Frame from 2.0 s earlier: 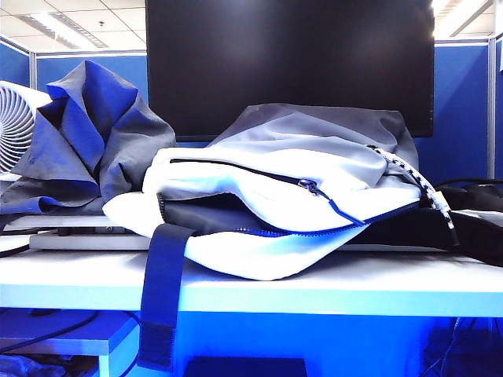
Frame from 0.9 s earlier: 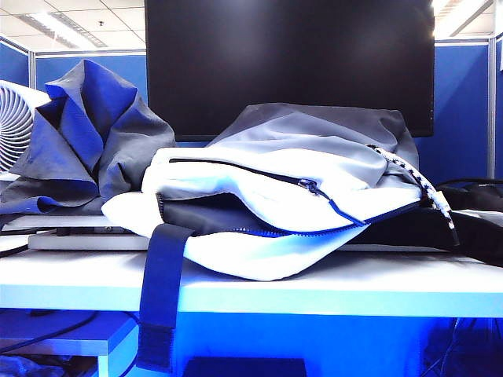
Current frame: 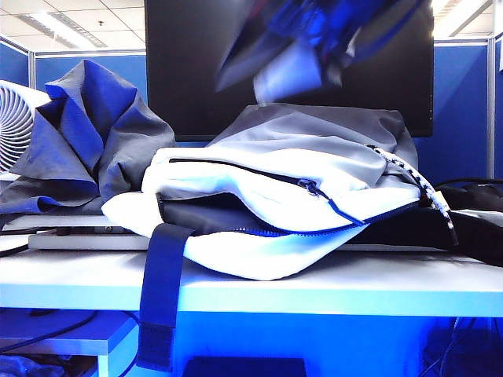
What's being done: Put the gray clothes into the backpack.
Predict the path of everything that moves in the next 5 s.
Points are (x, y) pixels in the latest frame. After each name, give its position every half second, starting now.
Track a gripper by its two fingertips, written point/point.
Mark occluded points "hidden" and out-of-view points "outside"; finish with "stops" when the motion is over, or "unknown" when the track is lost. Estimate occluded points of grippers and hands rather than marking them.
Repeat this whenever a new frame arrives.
white and gray backpack: (273, 191) (273, 191) (269, 185) (266, 163) (266, 163) (265, 163) (264, 165) (267, 164) (268, 163) (267, 161) (266, 156)
gray clothes: (91, 149) (91, 149) (90, 149) (83, 148) (83, 148) (85, 150) (94, 167) (107, 136) (116, 90) (138, 84) (191, 131)
robot's left gripper: outside outside outside outside outside/(33, 66) (66, 127)/(114, 114) (104, 177)/(145, 167) (171, 150)/(173, 148) (142, 23)/(144, 20) outside (245, 94)/(247, 92)
robot's right gripper: (217, 80)/(261, 98) (207, 177)/(257, 153) (235, 132)/(239, 130) (276, 44)/(280, 44) (275, 47)/(279, 48) (268, 48)/(271, 49) (264, 54)/(267, 56) (271, 56)/(275, 57) (281, 47)/(285, 48) (280, 39)/(283, 40) (251, 23)/(254, 26)

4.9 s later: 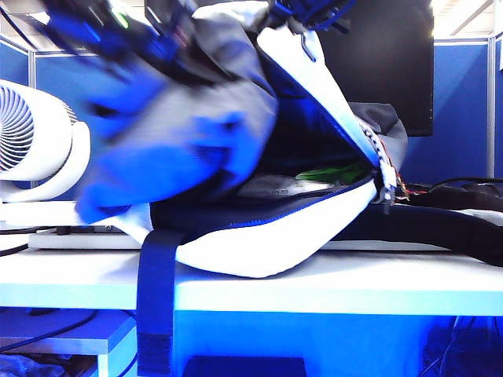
white and gray backpack: (266, 157) (265, 151) (267, 148) (269, 147) (269, 147) (271, 149) (270, 158) (271, 178) (273, 185) stops
gray clothes: (182, 128) (228, 144) (253, 147) (256, 147) (257, 147) (257, 149) (254, 155) (250, 173) (253, 183) stops
robot's left gripper: (234, 88)/(236, 86) (266, 131)/(268, 130) (292, 127)/(308, 113) (297, 137)/(318, 104) (272, 119)/(293, 92) (247, 104)/(265, 76) outside outside outside outside outside
robot's right gripper: (255, 27)/(259, 29) (242, 19)/(245, 22) (244, 20)/(247, 23) (256, 26)/(260, 28) (268, 20)/(272, 22) (284, 32)/(287, 34) (271, 49)/(275, 51) (250, 116)/(254, 119) (211, 38)/(252, 98) outside outside

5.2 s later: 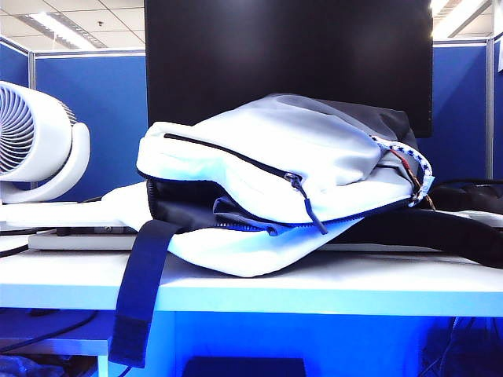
robot's right gripper: outside outside outside outside outside outside/(437, 1) (434, 9)/(436, 10) (434, 9)/(436, 10) (434, 16)/(435, 18) stops

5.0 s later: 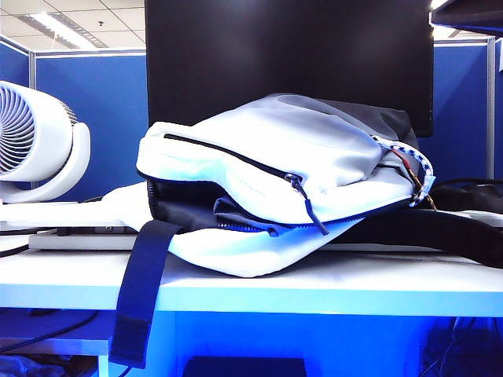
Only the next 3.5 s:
robot's right gripper: (434, 16)/(435, 18) (434, 16)/(435, 18) (434, 16)/(435, 18) (470, 8)/(472, 9) outside outside stops

